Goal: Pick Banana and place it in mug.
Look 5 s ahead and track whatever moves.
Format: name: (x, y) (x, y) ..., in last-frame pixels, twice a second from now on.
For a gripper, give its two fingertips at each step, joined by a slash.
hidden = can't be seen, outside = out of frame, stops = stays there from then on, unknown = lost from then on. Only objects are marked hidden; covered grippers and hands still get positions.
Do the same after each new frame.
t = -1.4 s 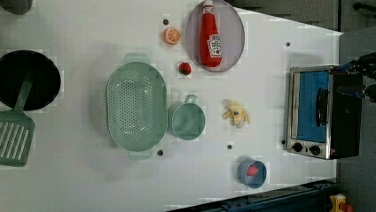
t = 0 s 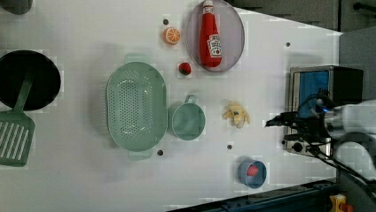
peeled yellow toy banana: (236, 114) (236, 114) (235, 114) (234, 115) (264, 114) (312, 112) (283, 127) (222, 142) (199, 126) (196, 122) (188, 121)
robot gripper: (265, 124)/(265, 127) (254, 120)/(254, 124) (243, 117)/(243, 120) (232, 114)/(232, 117) (259, 112)/(259, 116) (306, 111)/(306, 115) (276, 127)/(276, 131) (217, 142)/(217, 145) (195, 124)/(195, 128) (194, 119)/(193, 122) (223, 107)/(236, 121)

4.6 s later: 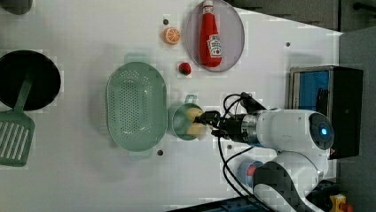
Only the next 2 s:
peeled yellow toy banana: (196, 122) (187, 121) (183, 121) stops
robot gripper: (194, 118)/(193, 122) (227, 106)/(241, 121) (267, 99)/(286, 121) (312, 98)/(327, 123) (343, 97)/(355, 125)

